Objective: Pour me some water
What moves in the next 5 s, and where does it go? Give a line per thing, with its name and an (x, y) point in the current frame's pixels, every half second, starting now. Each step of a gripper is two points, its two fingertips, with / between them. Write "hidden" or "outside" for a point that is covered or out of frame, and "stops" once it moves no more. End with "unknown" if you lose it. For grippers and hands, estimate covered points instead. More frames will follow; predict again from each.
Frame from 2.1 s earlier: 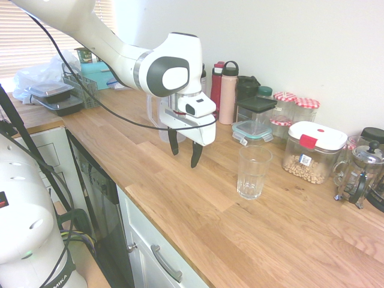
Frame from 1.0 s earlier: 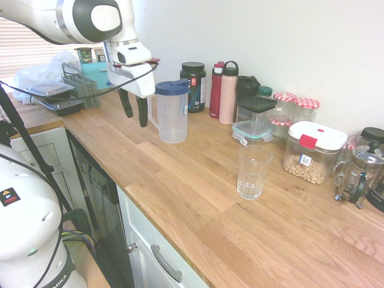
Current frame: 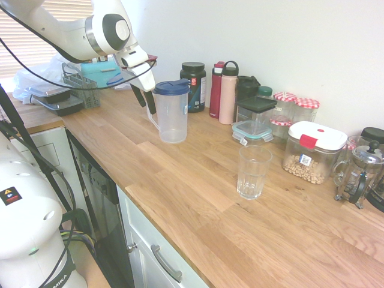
clear pitcher with blue lid: (170, 111) (170, 111) (170, 111) (170, 110) (170, 108) (167, 104) (165, 105) (179, 136) (194, 167) (242, 181) (266, 187)
gripper: (153, 109)/(144, 103) (161, 110)/(152, 103) (161, 108)/(153, 102) (156, 101)/(151, 98) (155, 102)/(154, 101) (153, 97)/(152, 96) (146, 89)/(144, 89) (156, 115)/(154, 115) (182, 155)/(178, 155) (247, 165)/(243, 164) (275, 151)/(271, 151)

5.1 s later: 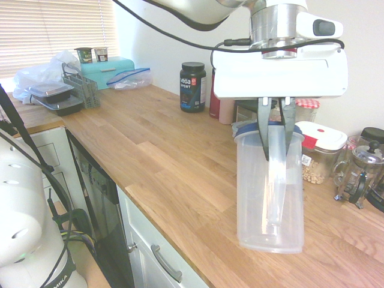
clear pitcher with blue lid: (269, 188) (271, 179) (270, 181) (267, 183) (250, 189) (208, 178) (180, 140) (167, 122) (168, 118) (170, 115) (171, 115)
gripper: (277, 151)/(273, 151) (279, 141)/(276, 141) (276, 142)/(273, 142) (274, 142)/(271, 142) (265, 175)/(261, 174) (198, 167)/(195, 165) (150, 123)/(149, 123) (150, 117)/(149, 117) (153, 113)/(153, 112) (154, 108)/(153, 108) (155, 111)/(153, 110)

